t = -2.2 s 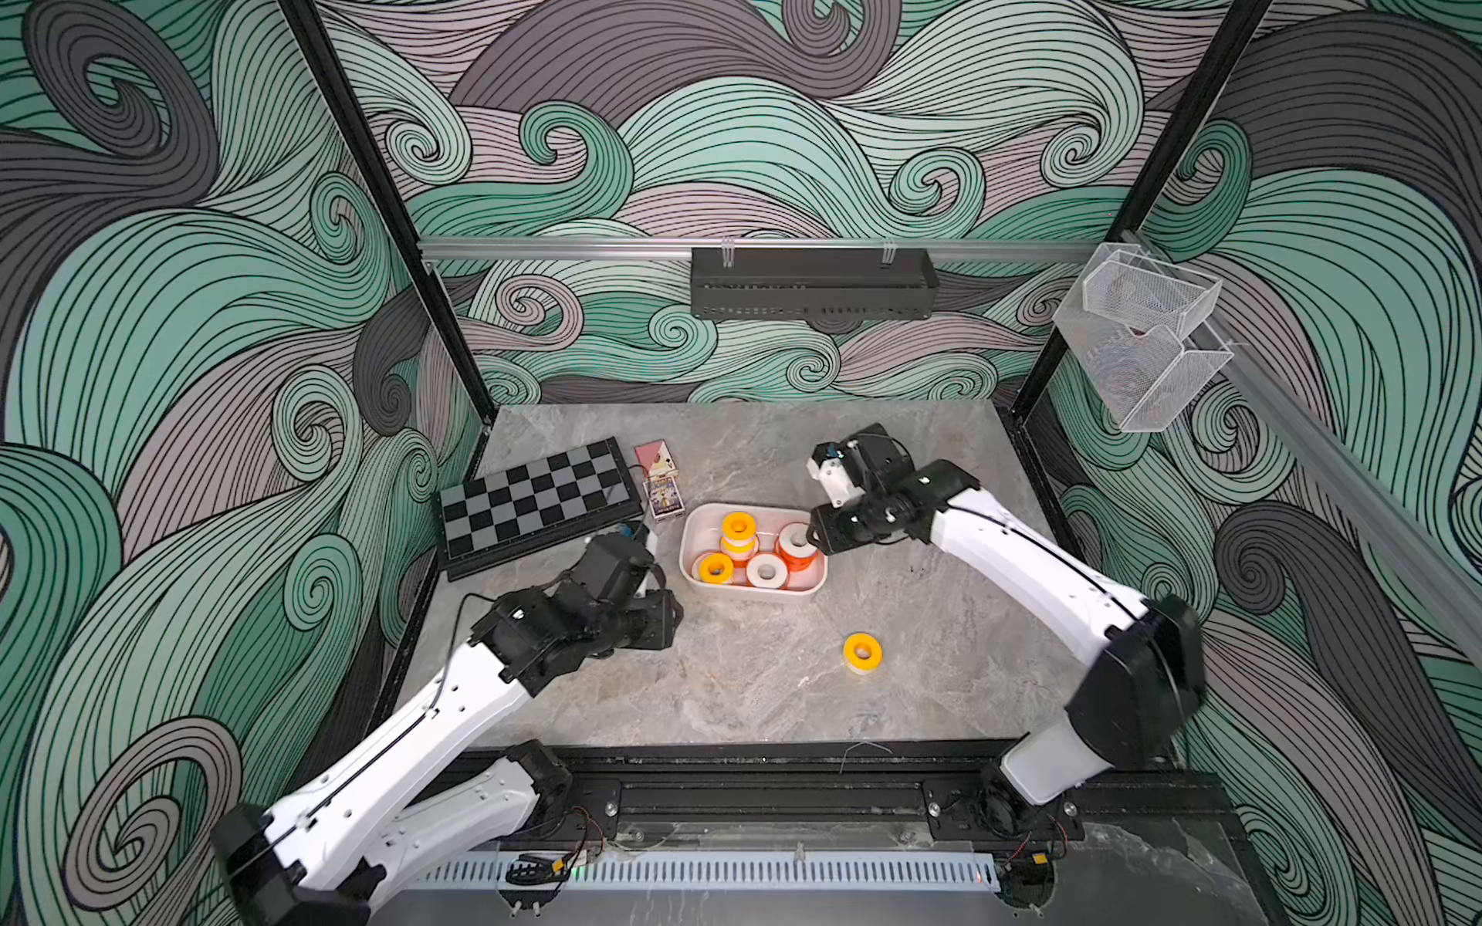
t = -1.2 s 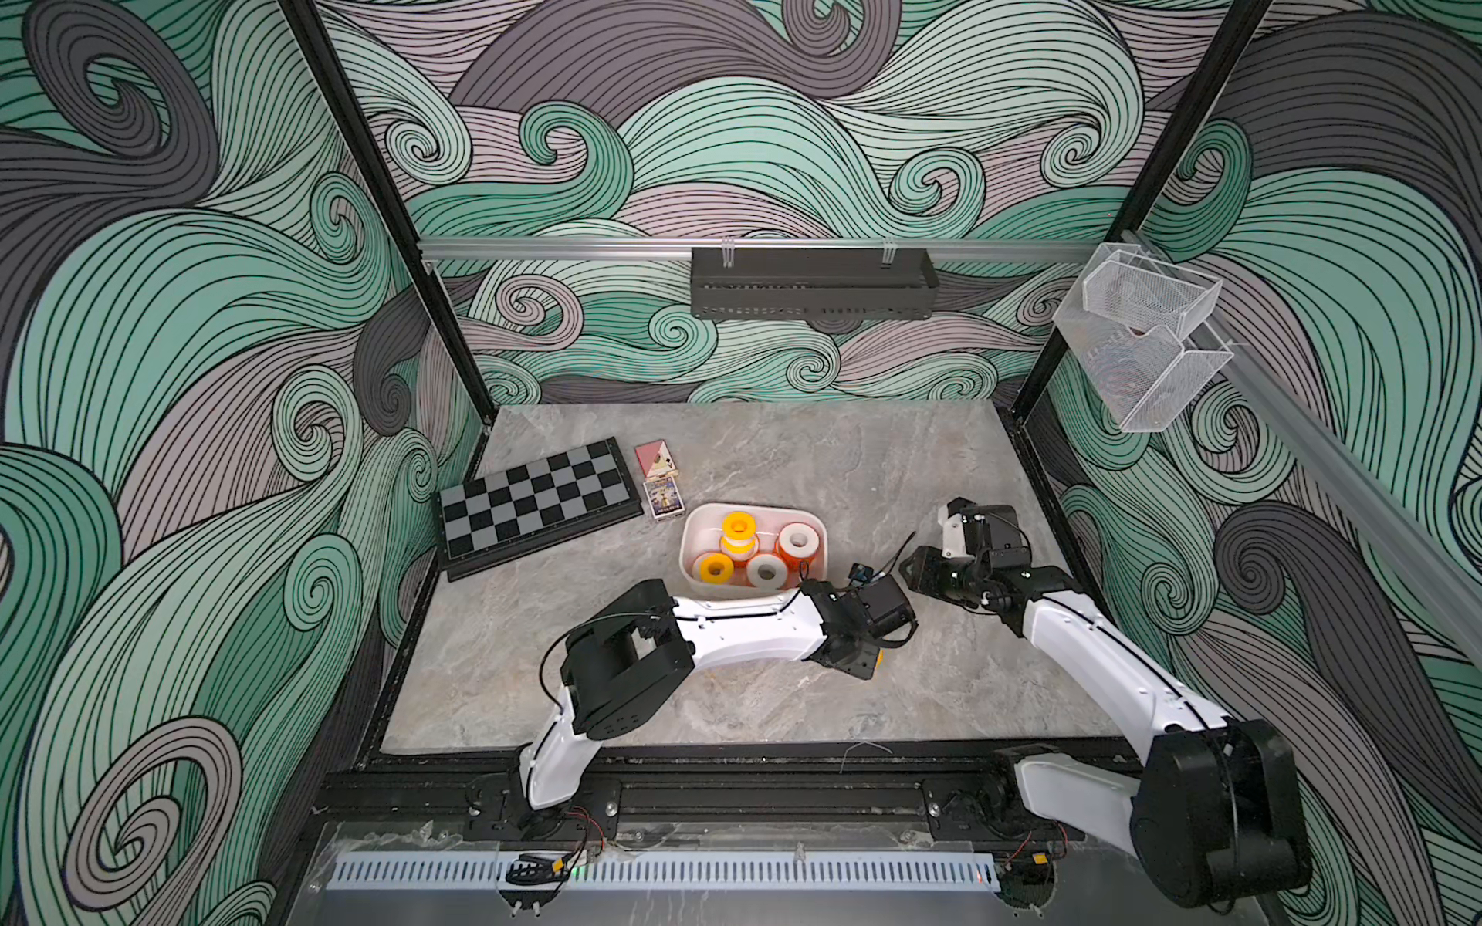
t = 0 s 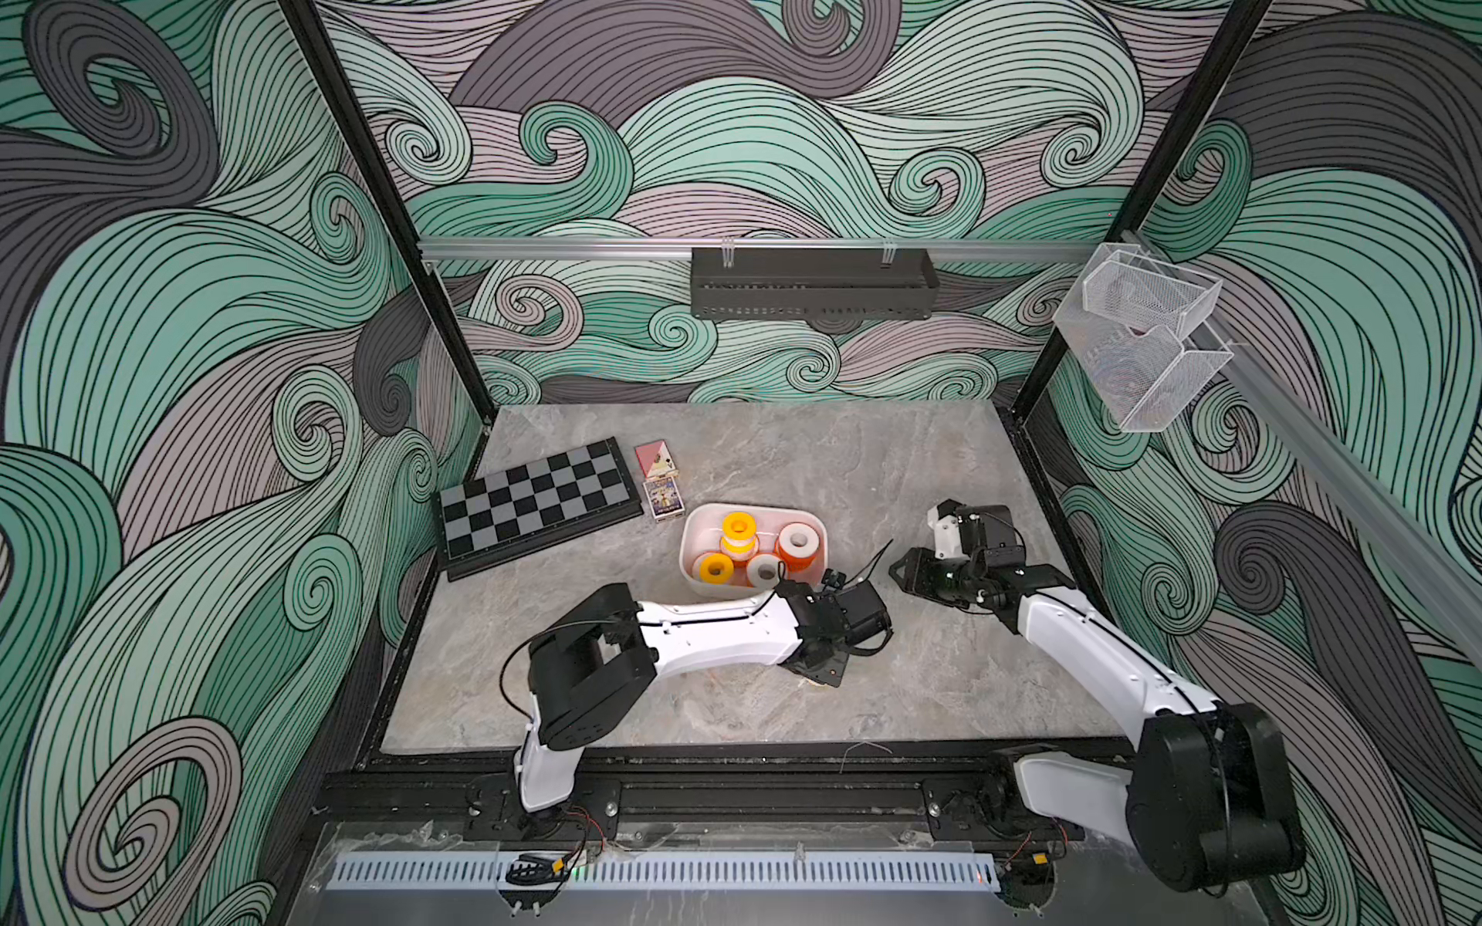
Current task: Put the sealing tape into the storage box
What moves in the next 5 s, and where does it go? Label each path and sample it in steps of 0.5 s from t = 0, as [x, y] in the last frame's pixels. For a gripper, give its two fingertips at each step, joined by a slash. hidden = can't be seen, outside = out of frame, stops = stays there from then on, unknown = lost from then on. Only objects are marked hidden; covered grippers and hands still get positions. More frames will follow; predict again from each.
yellow sealing tape roll: hidden [785, 607] hidden hidden hidden [707, 535] stops
robot's left gripper: [805, 655]/[818, 660] [762, 594]/[778, 599] [697, 542]/[713, 544] [701, 553]/[717, 554] [693, 541]/[714, 542] [690, 527]/[710, 529] [699, 531]/[717, 535] [694, 530]/[712, 536] stops
robot's right gripper: [890, 571]/[910, 578] [885, 574]/[905, 580] [878, 575]/[898, 581] [872, 579]/[891, 585] stops

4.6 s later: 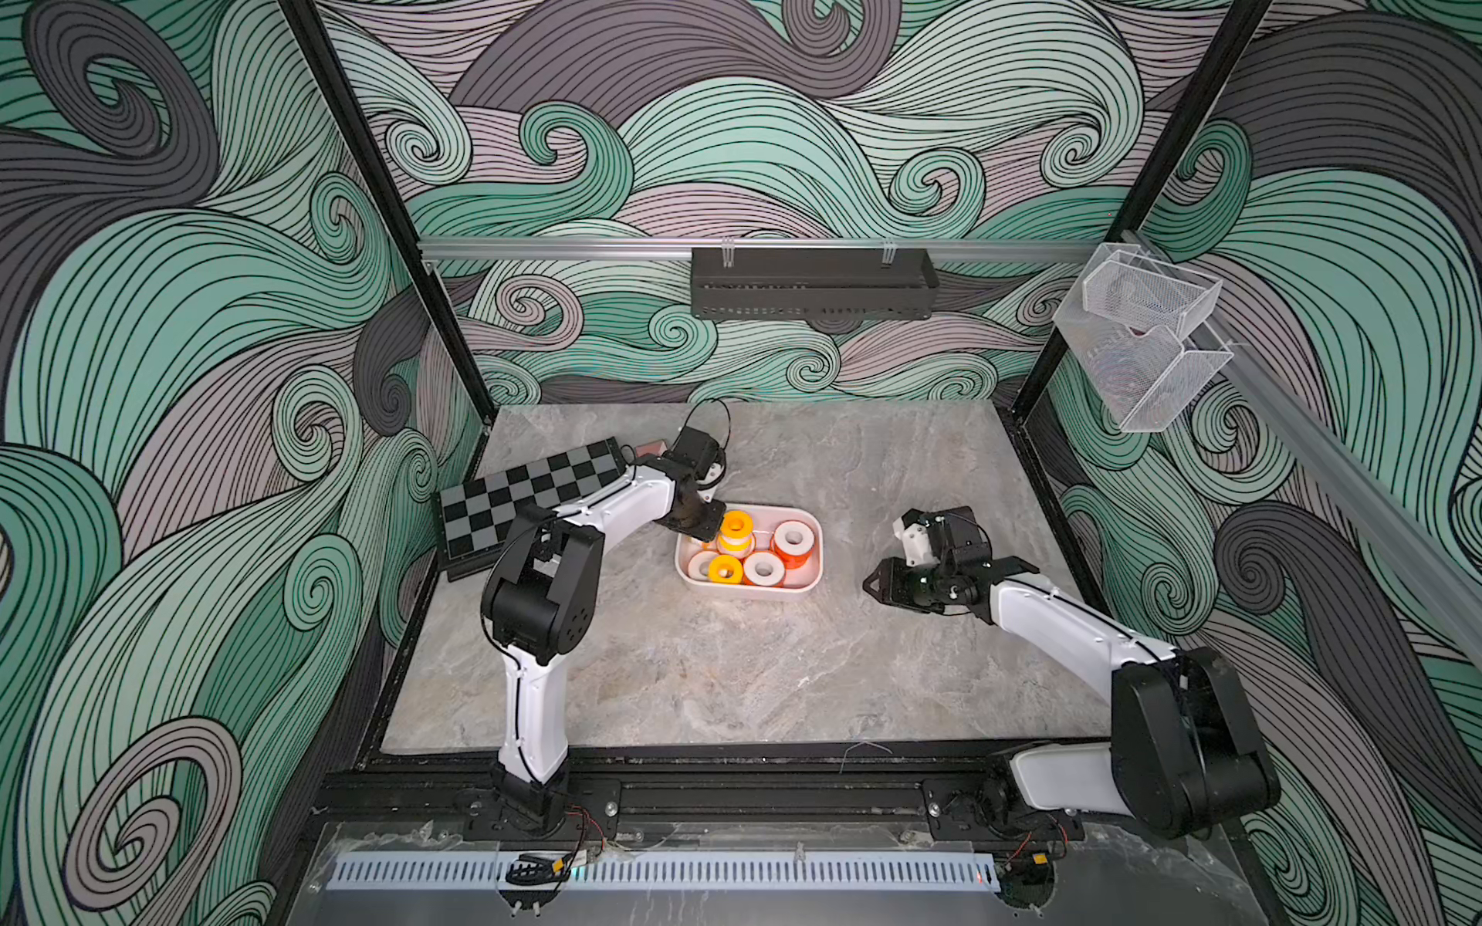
yellow sealing tape roll: [706, 532] [702, 530] [710, 520] [728, 556] stops
robot's left gripper: [696, 525]/[712, 530] [694, 523]/[706, 527] [704, 517]/[717, 518] [723, 549]/[734, 548] stops

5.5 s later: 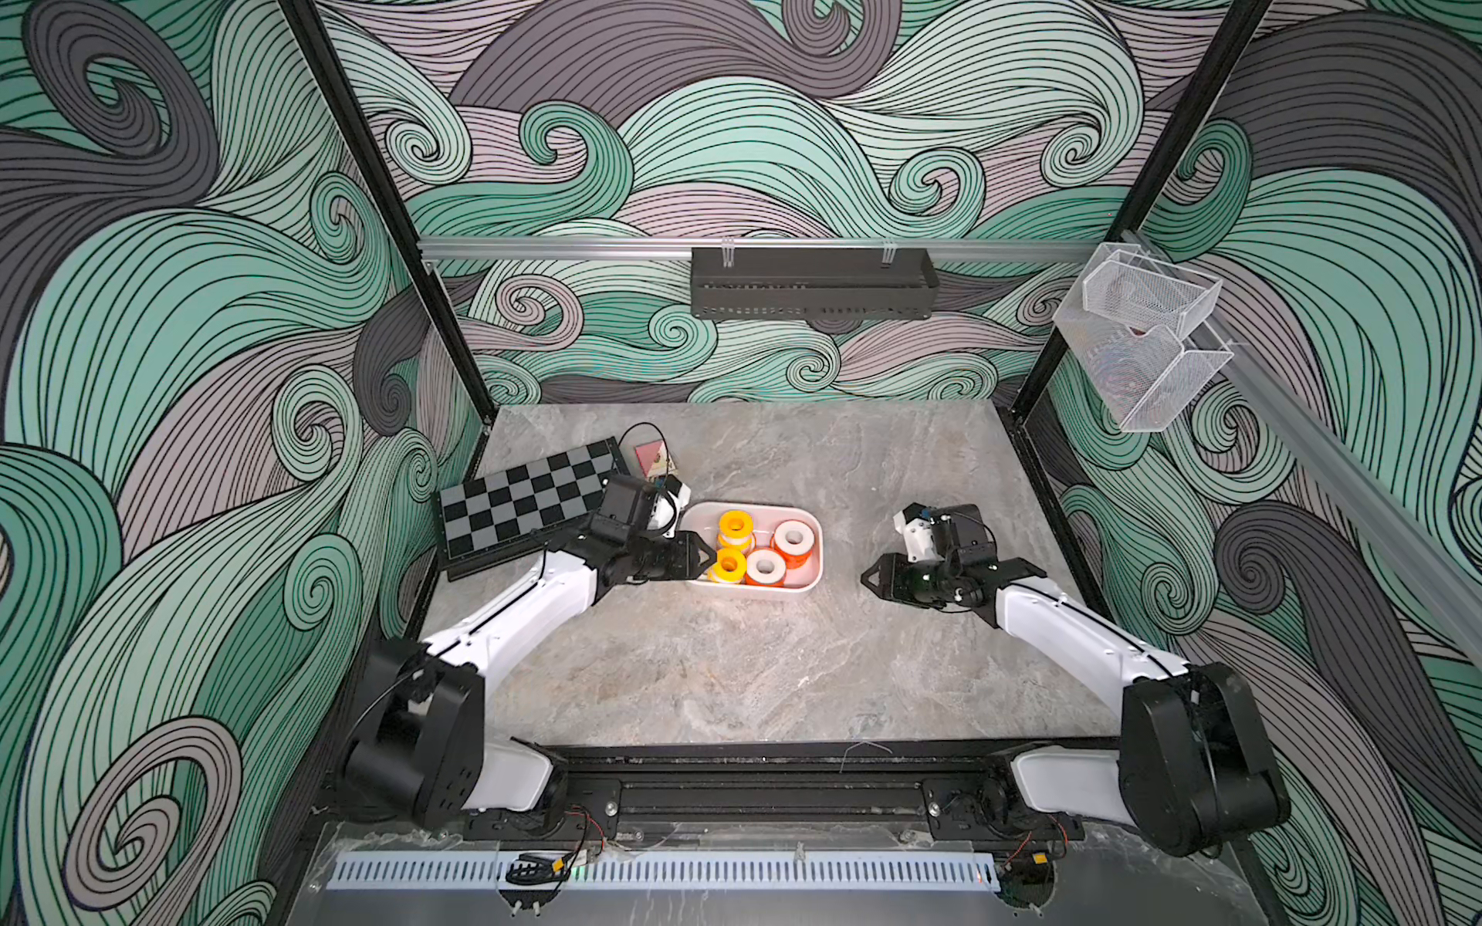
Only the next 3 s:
robot's left gripper: [699, 559]/[715, 558] [660, 560]/[683, 561] [548, 567]/[611, 558] [544, 559]/[603, 554] [549, 520]/[604, 518] [562, 521]/[614, 522] [563, 521]/[614, 522]
robot's right gripper: [862, 579]/[881, 584] [868, 575]/[889, 579] [911, 555]/[967, 563] [929, 553]/[987, 559] [913, 513]/[969, 513] stops

